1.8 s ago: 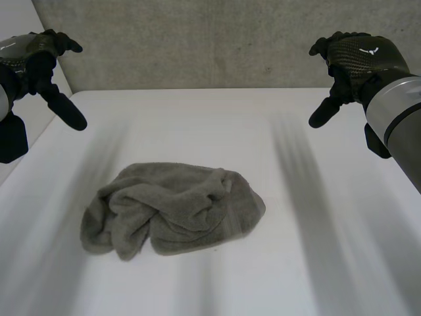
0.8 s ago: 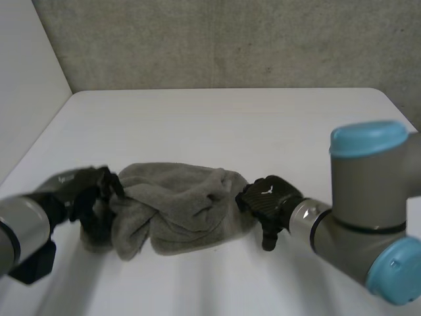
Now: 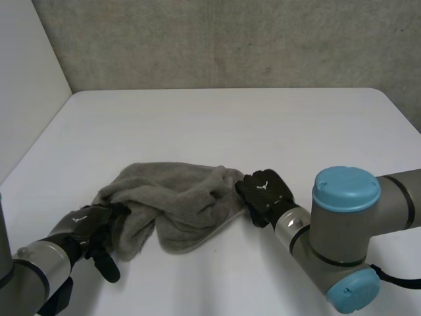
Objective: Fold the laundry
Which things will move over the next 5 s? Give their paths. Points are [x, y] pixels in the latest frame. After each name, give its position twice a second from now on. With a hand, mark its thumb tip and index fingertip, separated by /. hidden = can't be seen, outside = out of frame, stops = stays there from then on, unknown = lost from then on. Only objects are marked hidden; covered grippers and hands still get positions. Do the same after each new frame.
grey towel: [171, 205] [183, 199] [214, 153] [217, 102] [216, 96] [206, 169] [207, 173] [207, 175] [207, 174] [208, 170] [224, 152]
left hand: [114, 278]/[128, 211] [126, 250]/[134, 213] [109, 155]/[117, 135] [120, 119]/[128, 98] [129, 126]/[138, 105] [131, 218]/[138, 181] [135, 241]/[137, 189] [148, 226]/[152, 197] [151, 231]/[156, 206] [143, 221]/[149, 202] [103, 155]/[114, 133]
right hand: [255, 219]/[241, 197] [297, 172]/[287, 154] [378, 122]/[364, 101] [366, 103]/[353, 82] [347, 125]/[335, 104] [346, 191]/[335, 174] [366, 185]/[357, 169] [361, 193]/[351, 176] [363, 189]/[355, 173] [367, 185]/[358, 169] [405, 134]/[391, 117]

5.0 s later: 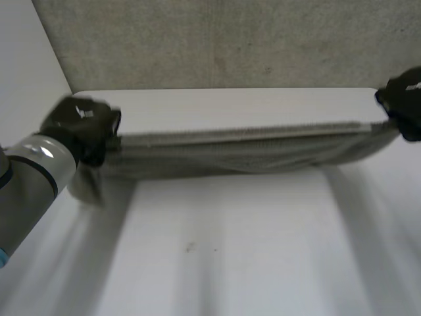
grey towel: [224, 152] [220, 116] [155, 111] [145, 128] [164, 130] [149, 169] [148, 132] [148, 117] [148, 124] [147, 162] [149, 204]
left hand: [103, 155]/[114, 133] [110, 87]/[118, 68] [114, 125]/[124, 107] [107, 90]/[122, 68] [104, 23]/[116, 0] [76, 89]/[88, 66] [80, 25]/[98, 19] [84, 0]/[103, 0] [82, 2]/[102, 0] [68, 40]/[83, 27] [62, 122]/[72, 103]
right hand: [405, 134]/[391, 117] [380, 61]/[370, 43] [362, 119]/[354, 101] [298, 163]/[290, 108] [248, 174]/[243, 159] [304, 171]/[287, 125] [238, 204]/[234, 151] [216, 205]/[220, 151] [226, 184]/[230, 132] [248, 177]/[236, 126] [260, 242]/[239, 196]

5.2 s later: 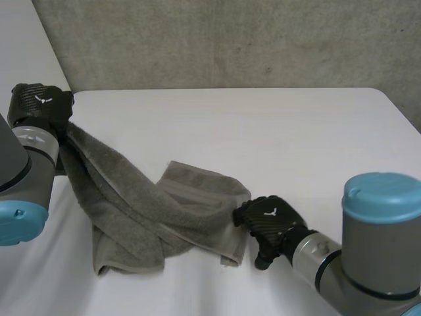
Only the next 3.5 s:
grey towel: [149, 209] [149, 210] [146, 204] [183, 214] [189, 214] [208, 121] [215, 109] [213, 150]
left hand: [60, 135]/[69, 117] [62, 143]/[70, 124] [62, 144]/[70, 125] [86, 188]/[97, 167] [91, 192]/[102, 172] [106, 127]/[115, 109] [111, 129]/[120, 111] [109, 177]/[119, 158]
right hand: [261, 265]/[237, 223] [237, 264]/[223, 232] [259, 205]/[251, 185] [304, 202]/[291, 183] [301, 205]/[290, 186] [324, 126]/[312, 106] [325, 131]/[315, 107] [312, 194]/[305, 162]

